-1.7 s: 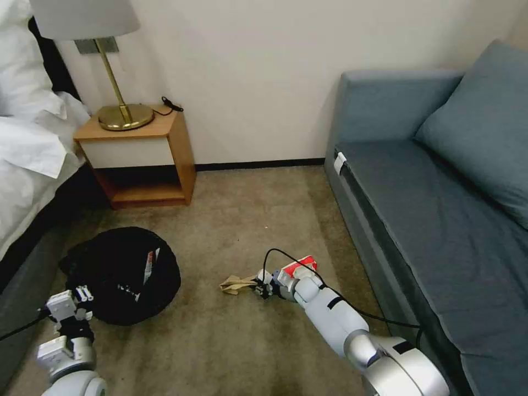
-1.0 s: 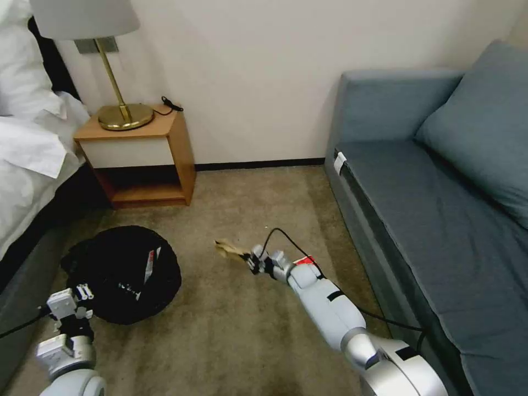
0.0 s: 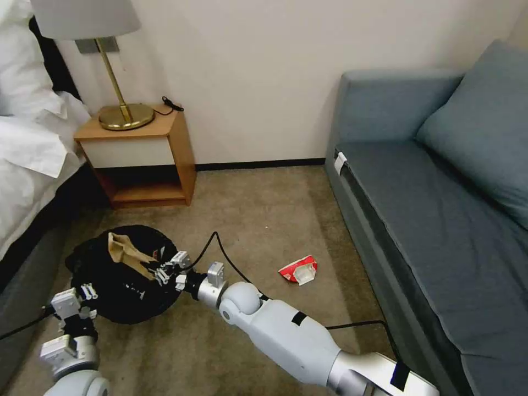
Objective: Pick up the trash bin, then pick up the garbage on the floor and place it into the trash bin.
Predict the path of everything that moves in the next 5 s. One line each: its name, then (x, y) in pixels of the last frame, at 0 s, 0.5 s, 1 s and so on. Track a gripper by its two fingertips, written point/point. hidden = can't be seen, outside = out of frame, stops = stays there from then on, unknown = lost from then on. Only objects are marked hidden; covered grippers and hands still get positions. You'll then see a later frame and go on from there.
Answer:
crumpled brown paper: (130, 255) (133, 254) (132, 284) (131, 290) stops
robot's right gripper: (144, 263)/(144, 263) (148, 261)/(142, 267) (154, 258)/(134, 278) (181, 235)/(161, 263) (256, 246)/(244, 271) (293, 250)/(280, 272) (307, 254)/(294, 275) (299, 256)/(287, 277) (304, 262)/(292, 283) (300, 267)/(291, 282) (298, 275)/(297, 278)

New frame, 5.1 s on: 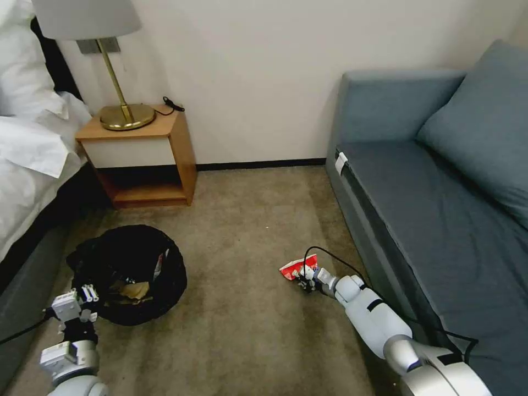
trash bin with black liner: (129, 275) (128, 276) (132, 274) (136, 271) (141, 270) (146, 269) (146, 270) (131, 271) (138, 263) (142, 274) (143, 277)
crumpled brown paper: (132, 290) (130, 291) (134, 290) (139, 287) hidden hidden hidden (147, 284) hidden hidden hidden
red and white wrapper: (300, 269) (291, 257) (224, 233) (162, 238) (142, 256) (143, 273) (145, 283) (138, 285) (147, 272) (151, 280) (151, 282)
robot's left gripper: (82, 271)/(85, 270) (81, 271)/(84, 270) (86, 270)/(89, 269) (91, 264)/(95, 263) (101, 262)/(104, 261) (102, 262)/(105, 261) (99, 265)/(102, 264) (81, 280)/(83, 278) (93, 280)/(94, 278) (96, 291)/(102, 280) (46, 291)/(74, 264)
robot's right gripper: (298, 276)/(297, 278) (287, 263)/(286, 263) (217, 234)/(216, 234) (143, 247)/(142, 247) (122, 263)/(121, 264) (145, 259)/(135, 269) (157, 233)/(131, 256) (241, 195)/(217, 206) (266, 208)/(242, 217) (271, 215)/(247, 224) (286, 215)/(259, 221)

